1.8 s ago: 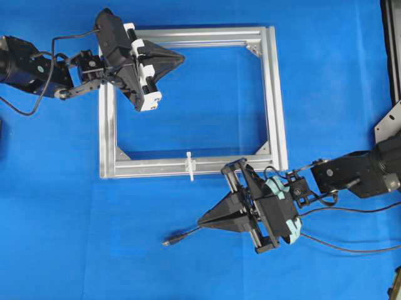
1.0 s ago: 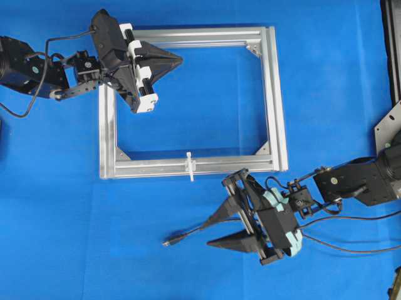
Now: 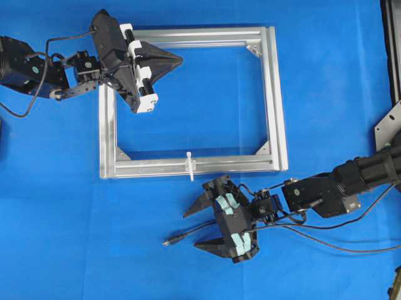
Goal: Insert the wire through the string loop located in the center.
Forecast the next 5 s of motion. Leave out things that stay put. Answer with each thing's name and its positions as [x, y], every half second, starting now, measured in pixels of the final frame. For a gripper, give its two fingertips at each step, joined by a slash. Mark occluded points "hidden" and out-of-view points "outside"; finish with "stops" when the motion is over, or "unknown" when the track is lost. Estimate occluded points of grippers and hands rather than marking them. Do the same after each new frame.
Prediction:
black wire with plug: [282, 230] [282, 230] [281, 229] [281, 226] [280, 224] [279, 224] [279, 224] [280, 224] [288, 220] [297, 217] [303, 206]
robot's right gripper: [195, 250]/[185, 218] [198, 247]/[190, 218] [197, 232]/[197, 231] [195, 230]/[194, 229] [197, 228]/[197, 227] [197, 229]/[196, 228] [197, 229]/[196, 228] [197, 229]/[196, 228] [197, 229]/[197, 228] [232, 218]/[231, 217] [237, 211]/[236, 210]

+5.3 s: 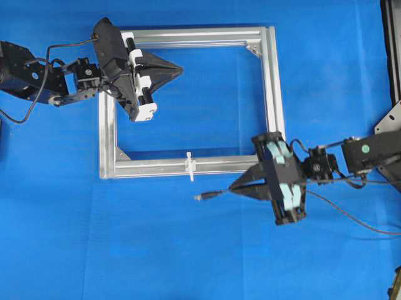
black wire with plug: [301, 196] [302, 178] [302, 178] [302, 178] [302, 178] [302, 178] [298, 179] [287, 182] [283, 185] stops
robot's left gripper: [179, 74]/[180, 76] [179, 74]/[180, 77] [179, 75]/[180, 77] [179, 75]/[180, 78] [179, 76]/[180, 79] [179, 76]/[180, 79] [179, 77]/[180, 79] [178, 77]/[179, 79] [178, 77]/[179, 79] [178, 93]/[179, 96] [172, 143]/[172, 146]
robot's right gripper: [232, 191]/[232, 190] [230, 164]/[230, 163] [231, 163]/[231, 162] [231, 163]/[231, 162] [231, 163]/[231, 162] [231, 163]/[231, 162] [225, 164]/[225, 163] [200, 167]/[200, 166] [192, 168]/[192, 167] stops

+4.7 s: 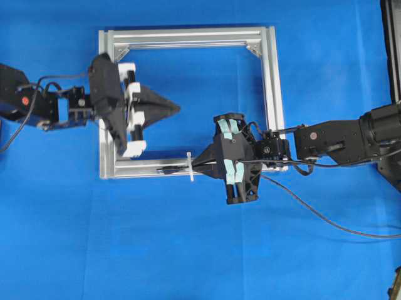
robot's left gripper: [175, 112]/[175, 115] [168, 167]/[168, 170] [165, 178]/[165, 181] [166, 178]/[165, 182] [169, 159]/[162, 202] [169, 159]/[162, 201] [170, 157]/[164, 198] [172, 157]/[166, 197] [170, 157]/[165, 197] [171, 158]/[165, 197] [168, 171]/[167, 178]

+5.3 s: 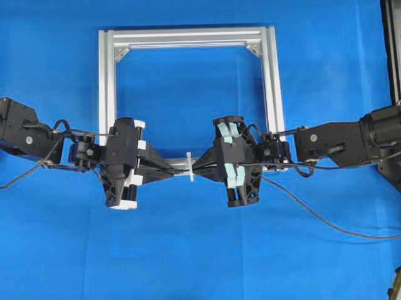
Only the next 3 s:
black wire with plug: [280, 188] [280, 190] [276, 193] [261, 197] [241, 201] [231, 202] [230, 200]
robot's left gripper: [168, 171]/[167, 177] [168, 171]/[167, 178] [168, 171]/[167, 178] [136, 166]/[135, 173] [95, 159]/[94, 166] [77, 159]/[77, 165] [77, 148]/[73, 177]
robot's right gripper: [192, 170]/[192, 169] [195, 183]/[193, 155] [198, 188]/[195, 150] stops

